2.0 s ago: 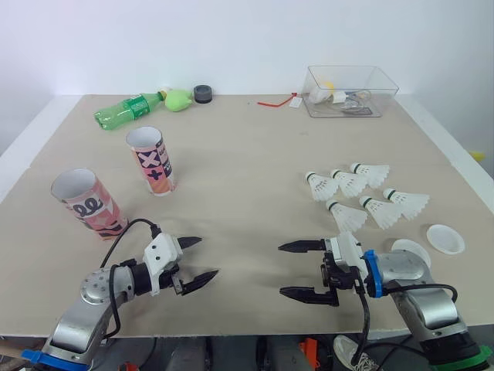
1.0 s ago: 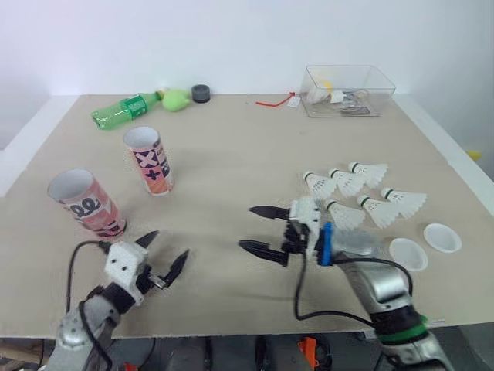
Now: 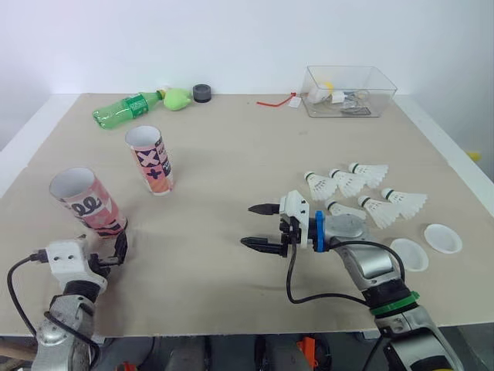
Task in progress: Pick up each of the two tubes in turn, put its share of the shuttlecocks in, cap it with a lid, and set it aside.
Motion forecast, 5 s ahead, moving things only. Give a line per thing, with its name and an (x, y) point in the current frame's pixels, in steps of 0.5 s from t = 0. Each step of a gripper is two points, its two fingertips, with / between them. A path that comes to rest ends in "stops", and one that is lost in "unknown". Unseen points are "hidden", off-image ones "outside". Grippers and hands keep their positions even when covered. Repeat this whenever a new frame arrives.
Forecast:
pink tube with dark cursive lettering: (90, 205) (90, 205) (129, 206) (224, 228) (227, 229) (238, 228) (241, 222) (244, 216) (248, 210) (248, 203) (252, 196)
white feather shuttlecock: (347, 216) (347, 216) (347, 216) (347, 216) (347, 216) (347, 216) (344, 214) (341, 212) (339, 210) (335, 184) (281, 172)
left gripper: (85, 234)/(124, 229) (90, 219)/(127, 218) (126, 216)/(154, 226) (216, 231)/(222, 260) (215, 234)/(214, 262) (222, 232)/(221, 258) (225, 226)/(224, 252) (227, 221)/(227, 246) (230, 215)/(230, 240) (231, 209)/(232, 233) (235, 203)/(237, 227)
right gripper: (248, 209)/(240, 240) (250, 209)/(242, 240) (272, 201)/(260, 231) (322, 185)/(303, 207) (344, 209)/(325, 225) (353, 223)/(327, 233) (350, 221)/(329, 229) (348, 219)/(331, 224) (346, 217)/(333, 220) (350, 193)/(341, 199) (301, 171)/(294, 185)

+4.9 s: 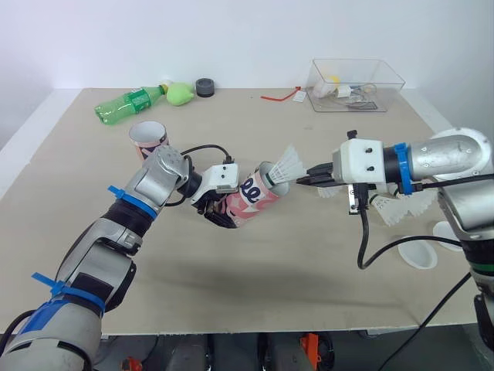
pink tube with dark cursive lettering: (252, 196) (252, 196) (247, 199) (250, 203) (252, 206) stops
white feather shuttlecock: (284, 169) (270, 182) (261, 189) (263, 192) (266, 196) (264, 193) (263, 191) hidden hidden hidden hidden
white feather shuttlecock: (321, 185) (321, 185) (321, 185) (321, 184) (322, 182) (319, 165) (316, 149) (297, 160) (275, 178) (269, 188) (267, 192)
left gripper: (235, 203)/(237, 227) (235, 204)/(237, 228) (232, 207)/(233, 231) (234, 211)/(235, 235) (236, 215)/(238, 240) (236, 214)/(238, 239) (236, 213)/(238, 237) stops
right gripper: (306, 172)/(296, 182) (284, 167)/(288, 196) (358, 194)/(330, 204) (337, 186)/(313, 194) (315, 178)/(296, 184) (323, 168)/(307, 174) (330, 159)/(317, 165) (313, 170)/(304, 177) (290, 185)/(284, 195) (345, 157)/(329, 180) (384, 180)/(358, 195)

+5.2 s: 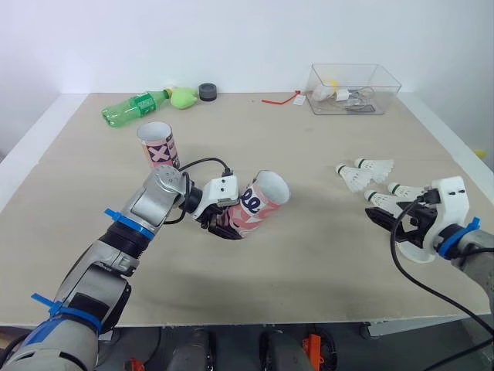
pink tube with dark cursive lettering: (255, 205) (256, 205) (257, 205) (258, 205) (259, 204) (258, 204) (258, 204) (259, 204) (259, 204) (263, 203) (269, 202)
white feather shuttlecock: (385, 206) (389, 201) (392, 196) (361, 183) (289, 168) (272, 187) (270, 191) (270, 191) hidden hidden (274, 183)
left gripper: (240, 213)/(242, 238) (241, 213)/(244, 238) (242, 213)/(245, 238) (243, 214)/(246, 238) (244, 214)/(247, 239) (244, 214)/(247, 239) (243, 213)/(246, 238) (244, 213)/(247, 238) (245, 213)/(248, 238) (252, 213)/(258, 237) (265, 212)/(274, 235)
right gripper: (396, 203)/(365, 209) (396, 201)/(373, 205) (395, 199)/(381, 201) (366, 188)/(356, 192) (302, 171)/(294, 183) (280, 170)/(284, 192) (281, 132)/(283, 169) (261, 193)/(264, 198) (253, 197)/(256, 201) (276, 185)/(277, 189) (315, 168)/(312, 172)

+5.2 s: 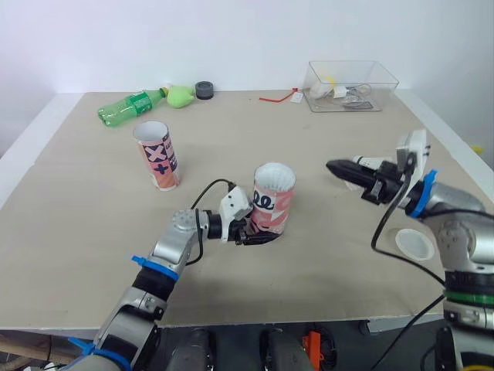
pink tube with dark cursive lettering: (272, 201) (273, 204) (274, 214) (274, 215) (275, 216) (275, 216) (276, 215) (278, 213) stops
white feather shuttlecock: (274, 183) (276, 190) (277, 200) (278, 201) (278, 202) (279, 202) (280, 201) (282, 197) (283, 196) (283, 196) hidden
round white plastic lid: (413, 243) (413, 243) (413, 243) (413, 243) (413, 243) (413, 247) (391, 224) (343, 176) (308, 173) (289, 190) (283, 191)
left gripper: (270, 212)/(281, 234) (269, 210)/(279, 233) (269, 219)/(278, 244) (269, 220)/(279, 246) (270, 221)/(280, 247) (270, 221)/(280, 247) (272, 220)/(282, 247) (275, 219)/(285, 245) stops
right gripper: (330, 162)/(326, 165) (325, 186)/(321, 190) (396, 206)/(377, 230) (396, 209)/(387, 237) (395, 213)/(397, 243) (398, 224)/(401, 242) (382, 205)/(381, 210) (335, 154)/(335, 160) (292, 154)/(296, 160) (268, 178)/(271, 183) (261, 184)/(265, 188)

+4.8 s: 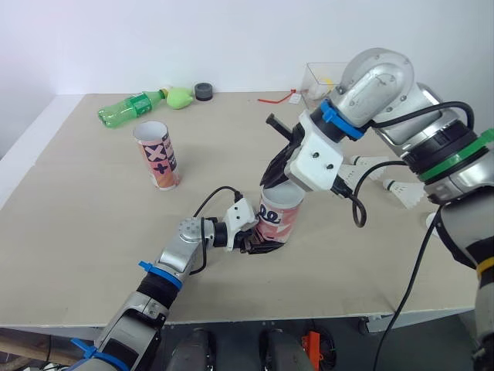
right gripper: (260, 184)/(264, 189) (261, 184)/(265, 188) (262, 184)/(267, 188) (264, 183)/(268, 187) (257, 174)/(277, 189) (259, 176)/(276, 191) (262, 182)/(272, 192) (266, 188)/(269, 194) (268, 193)/(270, 198) (270, 198)/(272, 205) (279, 209)/(280, 227)

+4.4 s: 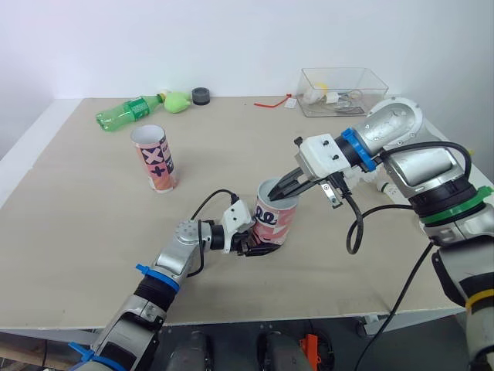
pink tube with dark cursive lettering: (276, 214) (274, 216) (273, 217) (269, 218) (262, 218) (255, 219) (245, 218) (240, 217) (263, 207) (384, 160) (470, 163)
round white plastic lid: (278, 194) (276, 195) (275, 196) (271, 197) (264, 198) (257, 198) (246, 197) (241, 197) (268, 186) (406, 132) hidden
left gripper: (271, 220)/(281, 246) (268, 220)/(278, 249) (266, 221)/(274, 252) (258, 222)/(267, 254) (244, 224)/(252, 255) (229, 226)/(237, 257) (218, 226)/(228, 257) (214, 226)/(225, 257) (216, 226)/(227, 258) (227, 227)/(236, 261) (234, 229)/(242, 263)
right gripper: (268, 196)/(271, 201) (277, 207)/(278, 223) (286, 218)/(286, 244) (286, 225)/(283, 257) (271, 225)/(265, 256) (256, 225)/(248, 254) (246, 223)/(238, 253) (241, 223)/(233, 251) (262, 214)/(251, 238) (370, 172)/(349, 185) (452, 178)/(429, 186)

